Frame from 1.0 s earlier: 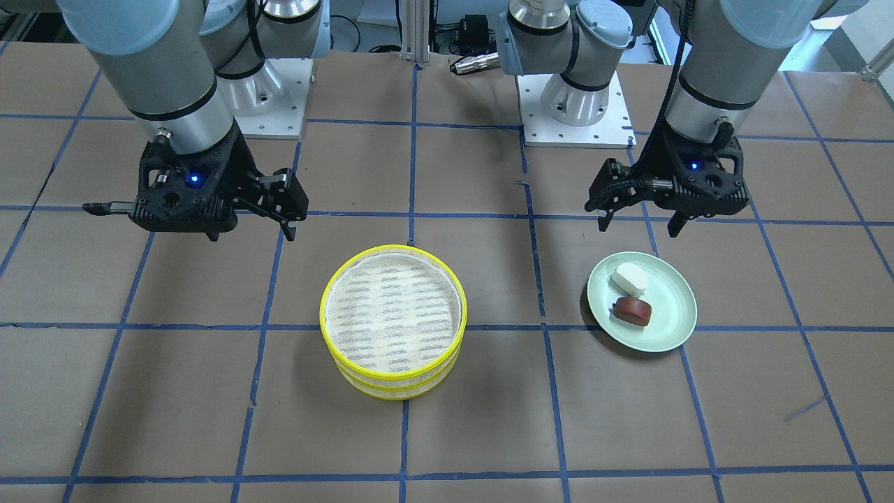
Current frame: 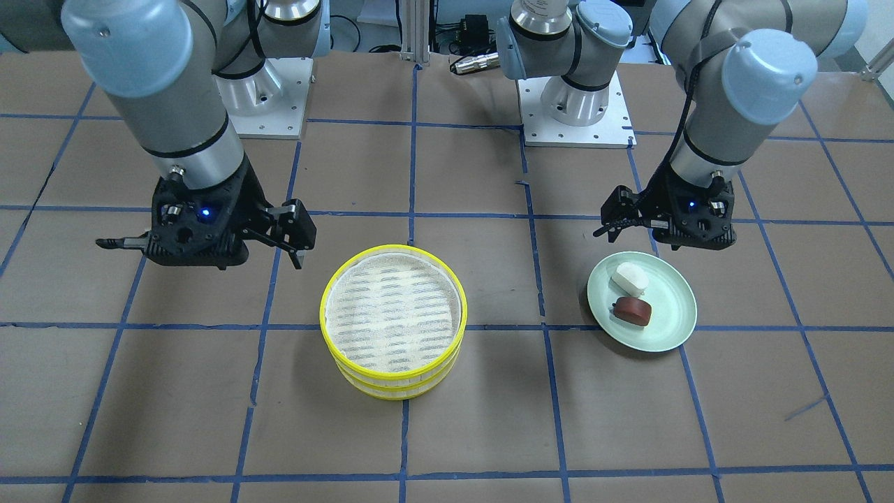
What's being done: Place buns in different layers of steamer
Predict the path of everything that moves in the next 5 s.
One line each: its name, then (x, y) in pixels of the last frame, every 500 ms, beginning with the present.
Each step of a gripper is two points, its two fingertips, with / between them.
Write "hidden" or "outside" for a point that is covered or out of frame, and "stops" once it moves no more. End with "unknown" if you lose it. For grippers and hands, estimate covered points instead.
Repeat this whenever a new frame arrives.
yellow-rimmed steamer layer: (394, 317) (394, 317) (394, 317) (394, 317) (372, 319) (350, 321) (285, 328) (259, 331) (257, 330) (278, 332) (333, 333)
white bun: (630, 278) (630, 278) (630, 278) (630, 278) (632, 271) (635, 264) (569, 281) (474, 300) (415, 342) (400, 370) (400, 370)
robot's left gripper: (669, 245)/(611, 238) (664, 264)/(614, 261) (653, 275)/(606, 272) (643, 272)/(613, 271) (644, 272)/(638, 272) (639, 254)/(633, 254) (571, 270)/(566, 270) (464, 296)/(459, 296) (425, 304)/(397, 306) (486, 312)/(430, 309) (658, 300)/(598, 290)
robot's right gripper: (297, 261)/(228, 262) (343, 314)/(280, 315) (362, 332)/(303, 333) (350, 321)/(313, 322) (332, 319)/(326, 319) (290, 316)/(285, 316) (194, 334)/(188, 335) (178, 337)/(172, 338) (177, 335)/(171, 336) (189, 332)/(183, 333) (272, 328)/(267, 328)

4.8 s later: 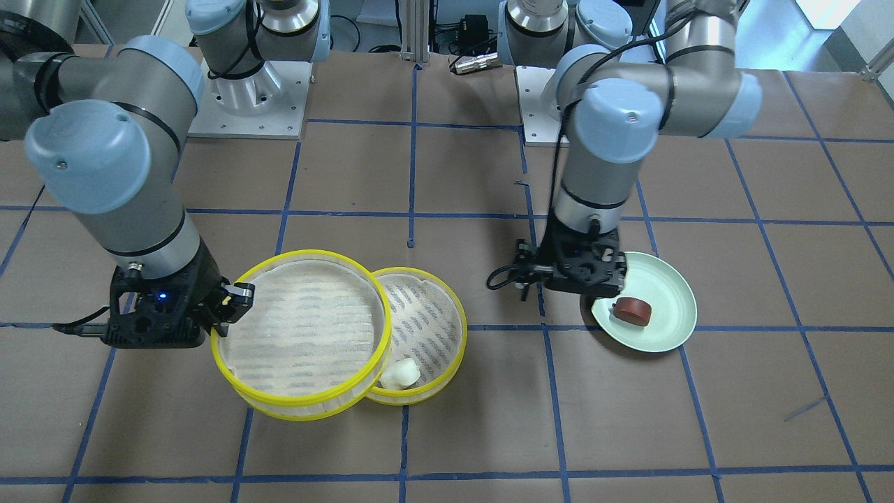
yellow-rimmed steamer layer: (302, 334) (378, 331) (404, 328) (400, 326) stops
brown bun: (631, 310) (631, 310) (631, 312) (631, 315) (639, 318) (637, 317) (597, 308) (534, 308) (440, 320) (420, 318) (420, 313)
robot's left gripper: (585, 307)/(526, 299) (705, 294)/(649, 282) (675, 299)/(627, 287) (652, 298)/(613, 289) (635, 303)/(633, 303) (655, 298)/(653, 298) (620, 289)/(618, 288) (538, 281)/(536, 281) (435, 298)/(433, 297) (427, 309)/(393, 306) (490, 296)/(430, 287)
robot's right gripper: (225, 330)/(219, 330) (327, 324)/(322, 324) (328, 319)/(323, 319) (326, 316)/(321, 316) (326, 314)/(321, 314) (331, 312)/(326, 312) (338, 311)/(316, 309) (318, 301)/(255, 302) (283, 243)/(212, 249) (283, 234)/(211, 240) (280, 233)/(208, 238)

